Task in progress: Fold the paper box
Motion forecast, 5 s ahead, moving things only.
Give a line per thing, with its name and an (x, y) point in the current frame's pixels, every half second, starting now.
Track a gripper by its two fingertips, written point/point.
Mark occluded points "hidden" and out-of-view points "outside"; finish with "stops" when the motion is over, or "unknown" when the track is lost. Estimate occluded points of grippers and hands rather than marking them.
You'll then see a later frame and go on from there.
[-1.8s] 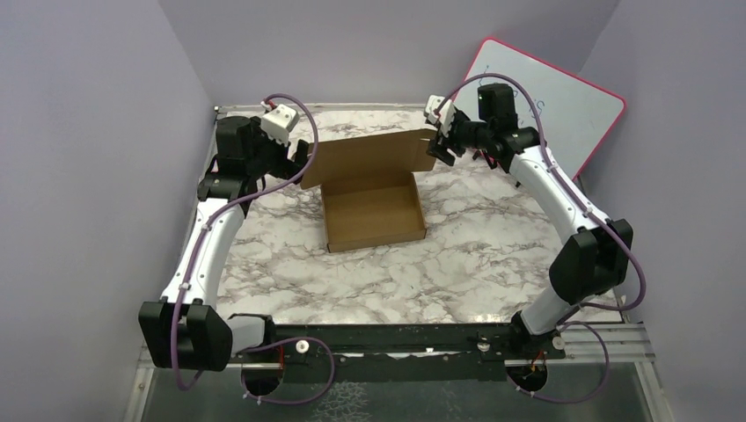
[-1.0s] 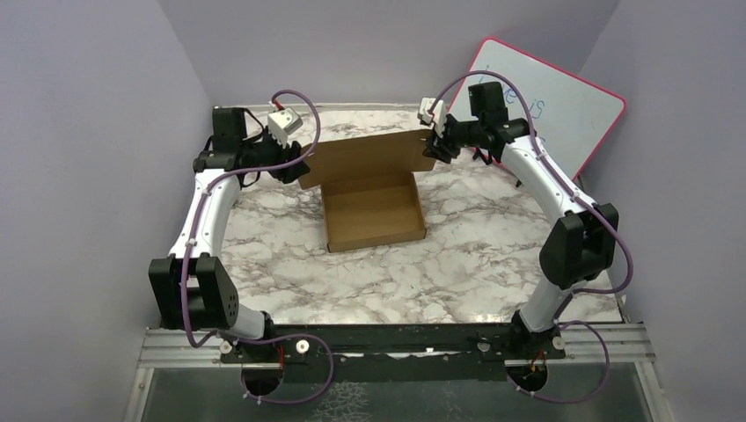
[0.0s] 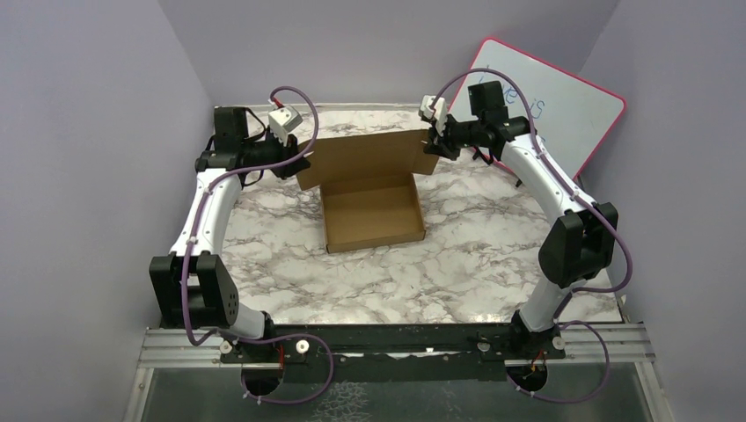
robot's left gripper: (308, 160)/(310, 163) (312, 162)/(315, 164) (313, 166)/(316, 168) (312, 166)/(315, 166) (312, 160)/(315, 160) (308, 151)/(315, 150) (286, 155)/(305, 155) (281, 160)/(300, 166) (292, 163)/(302, 168) (289, 153)/(298, 159) (296, 156)/(297, 157)
robot's right gripper: (425, 150)/(425, 150) (425, 151)/(425, 150) (420, 153)/(421, 153) (418, 152)/(418, 152) (415, 152)/(415, 152) (415, 156)/(419, 154) (417, 163)/(433, 156) (428, 171)/(442, 157) (424, 167)/(431, 158) (423, 165)/(428, 158) (425, 162)/(425, 162)

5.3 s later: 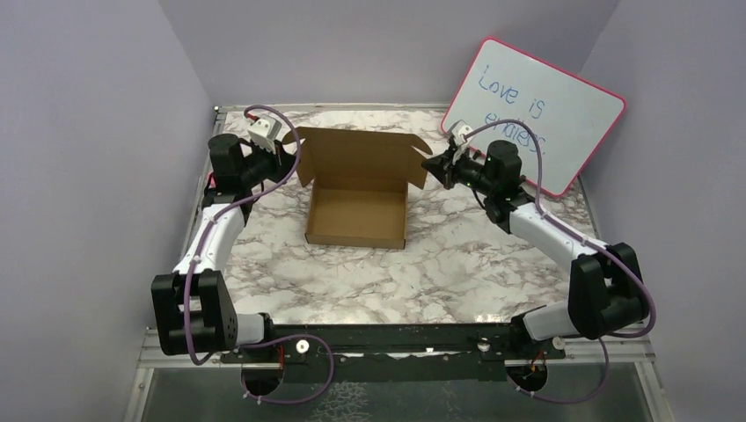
brown cardboard box: (359, 185) (361, 184) (361, 184) (367, 182) (369, 181) (370, 179) (371, 181) (371, 189) (369, 196) stops
robot's left gripper: (299, 157)/(299, 157) (306, 160)/(306, 160) (306, 161)/(307, 161) (312, 161)/(313, 161) (317, 160)/(319, 160) (320, 158)/(322, 157) (319, 163)/(322, 162) (317, 174)/(320, 173) (315, 192)/(322, 189) (303, 206)/(325, 197) (279, 194)/(311, 185)
robot's right gripper: (422, 163)/(422, 163) (419, 160)/(419, 160) (418, 159)/(418, 159) (418, 155)/(418, 155) (419, 154)/(419, 154) (418, 152)/(418, 152) (419, 157)/(419, 157) (419, 167)/(419, 167) (420, 184)/(422, 184) (427, 195)/(438, 195) (434, 187)/(461, 184)

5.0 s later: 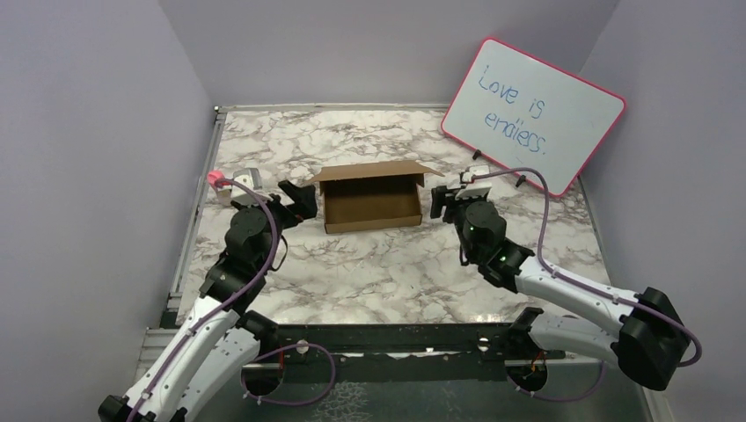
robot's left gripper: (280, 195)/(312, 186) (283, 152)/(321, 149) (293, 158)/(322, 156) (307, 180)/(331, 179) (307, 197)/(330, 195) (307, 206)/(330, 204) (309, 221)/(331, 218) (310, 229)/(330, 222) (311, 216)/(331, 210) (315, 223)/(333, 217) (316, 220)/(333, 215)
robot's right gripper: (434, 188)/(461, 185) (428, 151)/(462, 144) (414, 153)/(444, 143) (413, 171)/(440, 162) (418, 192)/(444, 184) (418, 198)/(443, 192) (417, 209)/(440, 203) (415, 214)/(437, 209) (419, 208)/(437, 206) (424, 217)/(430, 217) (426, 211)/(432, 211)

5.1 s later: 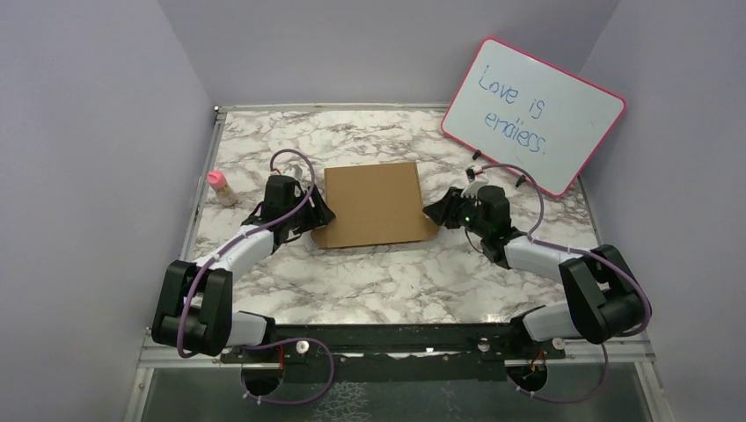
robot's left gripper: (316, 220)/(333, 215) (317, 222)/(334, 216) (330, 211)/(341, 207) (310, 186)/(334, 183) (276, 190)/(311, 193) (251, 194)/(290, 193) (250, 195)/(289, 194) (251, 195)/(289, 194) (251, 195)/(290, 194) (249, 190)/(288, 190) (243, 172)/(285, 170)
robot's right gripper: (425, 208)/(432, 208) (420, 211)/(424, 212) (423, 216)/(428, 216) (423, 205)/(436, 202) (405, 219)/(420, 207) (381, 245)/(388, 223) (370, 258)/(369, 237) (368, 238)/(368, 226) (368, 225)/(368, 225) (362, 216)/(362, 216) (364, 203)/(364, 203)

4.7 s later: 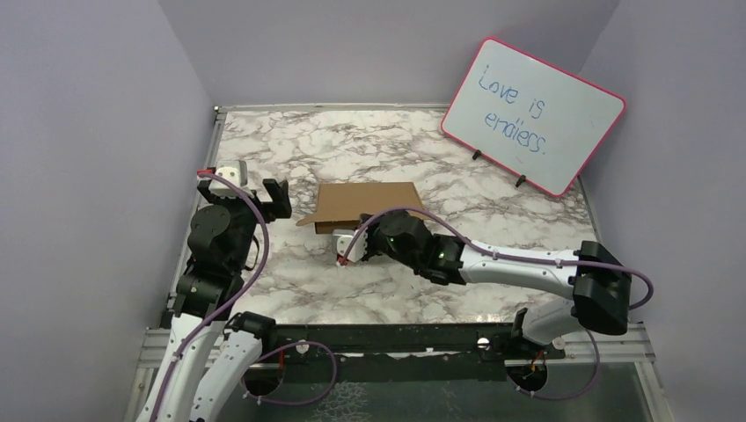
robot's left gripper: (244, 181)/(285, 180) (251, 162)/(292, 162) (263, 171)/(302, 173) (270, 174)/(307, 178) (276, 172)/(311, 177) (286, 165)/(315, 172) (293, 172)/(317, 180) (302, 178)/(318, 184) (310, 180)/(319, 183) stops
robot's right gripper: (361, 215)/(361, 215) (369, 187)/(369, 187) (364, 177)/(364, 174) (366, 188)/(368, 166) (398, 173)/(408, 152) (426, 173)/(439, 158) (431, 176)/(439, 168) (434, 171)/(435, 170) (432, 172)/(433, 172) (431, 173)/(432, 173) (437, 173)/(439, 173)

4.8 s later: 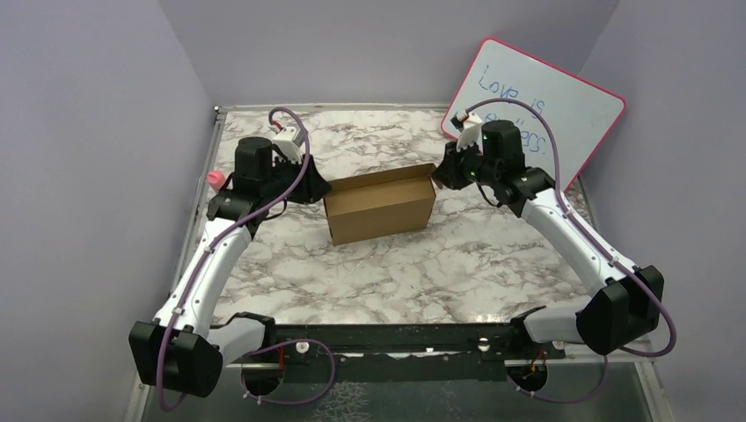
robot's left gripper: (321, 184)/(330, 186) (311, 184)/(321, 186) (311, 185)/(321, 187) (301, 178)/(314, 182) (318, 182)/(318, 182) (324, 183)/(324, 183) stops

